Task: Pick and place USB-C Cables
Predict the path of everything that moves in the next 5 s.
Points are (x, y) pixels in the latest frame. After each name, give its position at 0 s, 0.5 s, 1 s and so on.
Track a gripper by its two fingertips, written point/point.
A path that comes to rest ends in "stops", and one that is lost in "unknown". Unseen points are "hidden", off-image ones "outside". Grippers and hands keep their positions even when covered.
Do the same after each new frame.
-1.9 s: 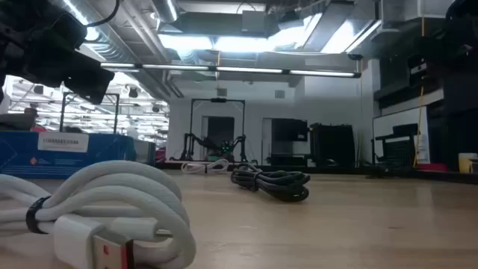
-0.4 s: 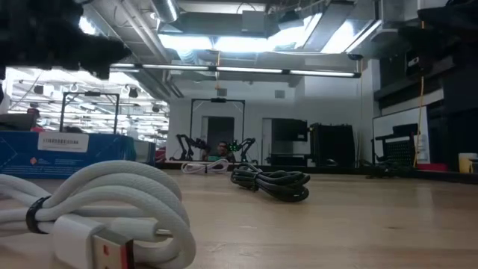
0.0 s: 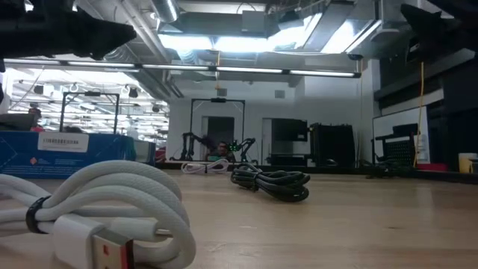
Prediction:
robot's left gripper: (137, 34)/(135, 30) outside outside (205, 29)/(208, 26) (210, 57)/(215, 54) (217, 74)/(221, 70) (228, 33)/(228, 23) (239, 19)/(238, 9) (232, 49)/(233, 41) (227, 64)/(229, 58) (227, 64)/(228, 58)
robot's right gripper: outside/(406, 11) outside/(401, 3) outside (367, 19)/(370, 26) (349, 53)/(354, 59) (345, 88)/(350, 95) (339, 63)/(342, 72) (331, 71)/(334, 79) (328, 75)/(331, 83) stops

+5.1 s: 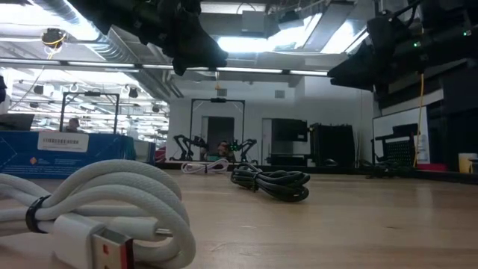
black coiled USB cable: (270, 183) (270, 183) (270, 183) (270, 183) (270, 183) (270, 183) (270, 183) (270, 183) (270, 183) (275, 183) (285, 181)
robot's left gripper: (227, 64)/(228, 58) (228, 64)/(229, 58) (227, 64)/(229, 58) (227, 64)/(229, 58) (227, 64)/(229, 58) (227, 64)/(228, 58) (227, 64)/(229, 58) (219, 79)/(221, 73) (192, 96)/(194, 89) (168, 77)/(167, 67) (157, 68)/(153, 57)
robot's right gripper: (328, 78)/(331, 84) (321, 60)/(325, 66) (324, 90)/(331, 92) (324, 112)/(331, 114) (335, 119)/(342, 122) (357, 132)/(364, 133) (314, 138)/(319, 144) (261, 103)/(267, 111) (255, 139)/(267, 146) (244, 188)/(259, 189) (278, 204)/(289, 202)

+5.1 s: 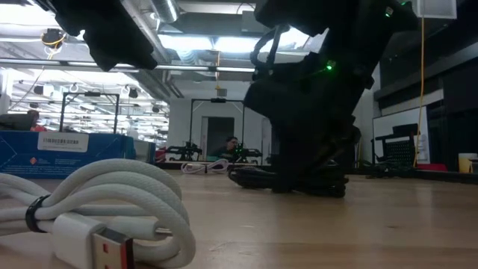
black coiled USB cable: (288, 181) (321, 112) (377, 28) hidden hidden hidden hidden hidden hidden hidden hidden
robot's left gripper: (157, 68)/(153, 57) (167, 72)/(166, 63) (172, 74)/(172, 65) (172, 73)/(172, 65) (172, 73)/(172, 65) (172, 74)/(172, 65) (172, 74)/(172, 65) (174, 73)/(174, 66) (179, 74)/(179, 69) (94, 57)/(86, 46) outside
robot's right gripper: (281, 204)/(288, 203) (329, 122)/(330, 120) outside outside outside outside outside outside outside/(419, 5) (418, 27)/(417, 37) (415, 29)/(413, 38)

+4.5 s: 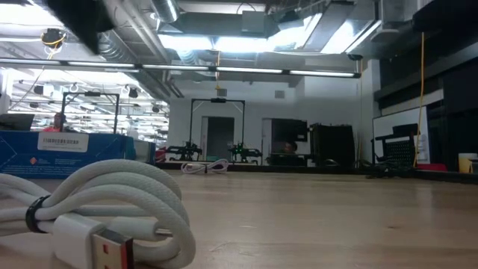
black coiled USB cable: hidden hidden hidden hidden hidden (5, 31) (11, 50) (45, 66) (185, 73) (353, 28) (420, 8)
robot's left gripper: (94, 57)/(86, 46) outside outside outside outside outside outside outside (223, 88)/(223, 87) outside outside
robot's right gripper: (418, 27)/(417, 37) (415, 29)/(413, 38) (416, 33)/(415, 42) (416, 34)/(415, 42) (416, 34)/(415, 42) (416, 34)/(415, 42) (417, 37)/(416, 45) (420, 42)/(418, 50) (420, 41)/(418, 50) (417, 45)/(416, 52) (415, 67)/(417, 73)

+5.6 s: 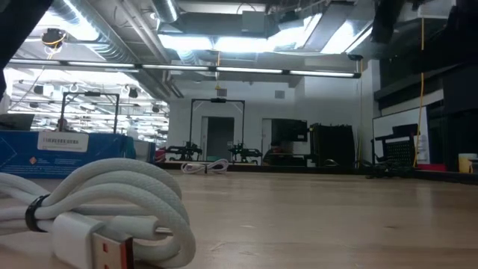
black coiled USB cable: (422, 4) (405, 51) (401, 53) (403, 49) (400, 53) hidden hidden hidden hidden hidden hidden
robot's left gripper: outside (444, 24)/(446, 22) (435, 19)/(437, 18) (444, 12)/(445, 10) (423, 33)/(434, 25) (311, 31)/(315, 28) (246, 51)/(248, 51) (231, 56)/(232, 57) (225, 58)/(225, 59) (177, 54)/(171, 52) (222, 16)/outside
robot's right gripper: (412, 75)/(414, 78) (431, 67)/(429, 72) (453, 25)/(440, 38) outside/(433, 5) (428, 4)/(427, 5) (466, 5)/(465, 6) outside outside outside outside (419, 59)/(415, 64)

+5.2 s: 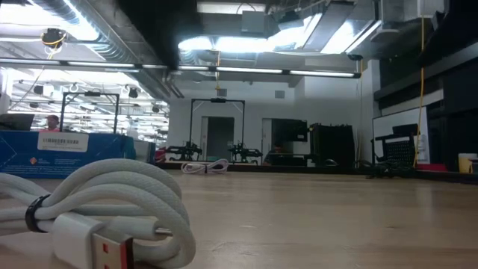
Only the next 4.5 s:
white braided USB cable: (86, 214) (86, 214) (89, 215) (121, 198) (224, 96) (345, 10) (353, 20) (353, 22) (355, 20) (356, 24)
robot's left gripper: (175, 80)/(164, 67) (162, 169)/(136, 166) (80, 202)/(26, 204) (110, 264)/outside (256, 93)/(256, 93) outside (382, 3)/(382, 2) (379, 8)/(379, 8) (384, 1)/(384, 0) (371, 12)/(374, 12)
robot's right gripper: (423, 71)/(420, 74) (415, 68)/(414, 71) (416, 68)/(414, 72) (417, 69)/(415, 72) (419, 69)/(417, 73) (401, 47)/(397, 51) (394, 1)/(385, 9) outside/(404, 2) (389, 6)/(373, 22) (367, 14)/(365, 17)

